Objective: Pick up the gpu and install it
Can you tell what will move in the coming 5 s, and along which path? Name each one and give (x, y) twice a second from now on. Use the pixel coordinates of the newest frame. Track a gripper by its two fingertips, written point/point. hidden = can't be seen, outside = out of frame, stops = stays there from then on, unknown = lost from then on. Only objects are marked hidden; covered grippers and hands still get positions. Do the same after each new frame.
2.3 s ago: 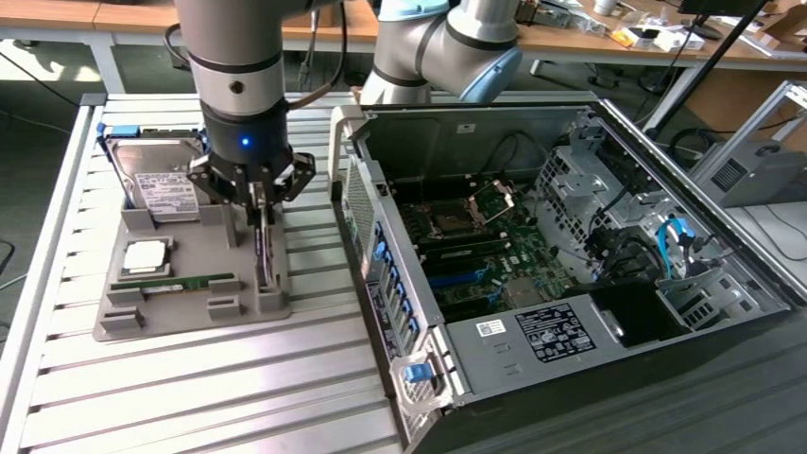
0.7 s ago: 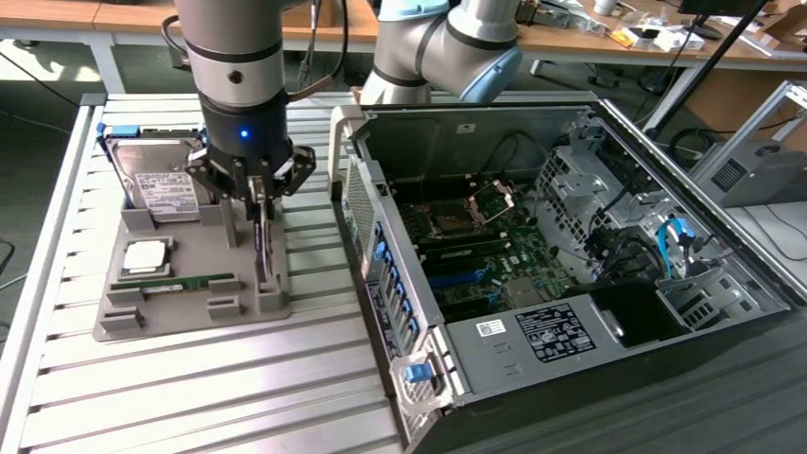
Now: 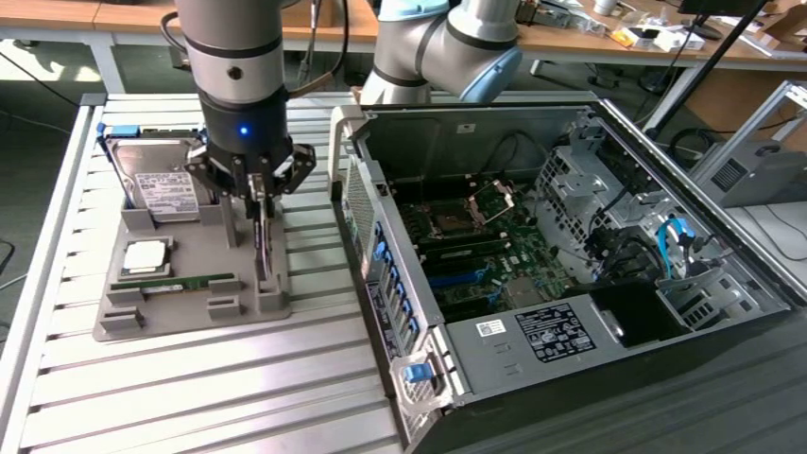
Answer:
graphics card: (262, 222) (261, 220) (261, 218) (261, 217) (261, 215) (261, 212) (261, 210) (261, 207) (260, 204) stops
gripper: (267, 213)/(252, 214) (267, 212)/(252, 213) (267, 210)/(252, 211) (267, 208)/(251, 209) (267, 207)/(251, 207) (267, 205)/(251, 205) (266, 202)/(251, 203) (266, 200)/(250, 200) (266, 195)/(250, 196) stops

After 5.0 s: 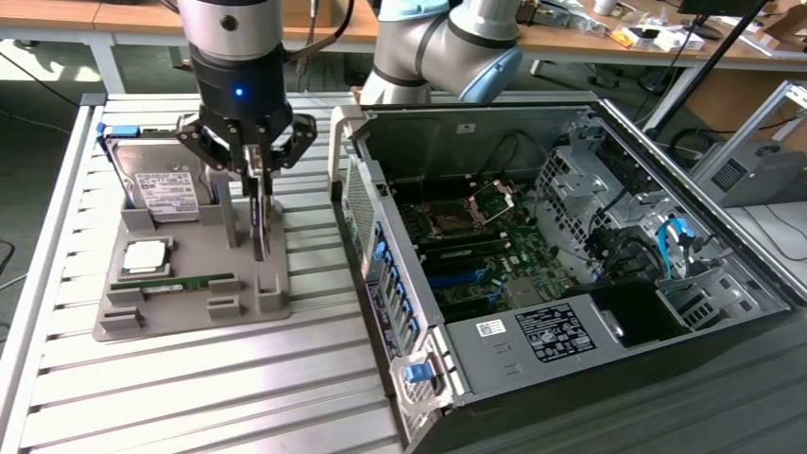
graphics card: (260, 198) (260, 196) (259, 194) (258, 192) (258, 189) (258, 187) (257, 185) (257, 183) (257, 180) stops
gripper: (265, 190)/(249, 191) (265, 188)/(249, 189) (265, 186)/(249, 187) (265, 184)/(249, 184) (265, 182)/(248, 182) (264, 180)/(248, 180) (264, 177)/(248, 178) (264, 175)/(248, 176) (264, 172)/(247, 173) stops

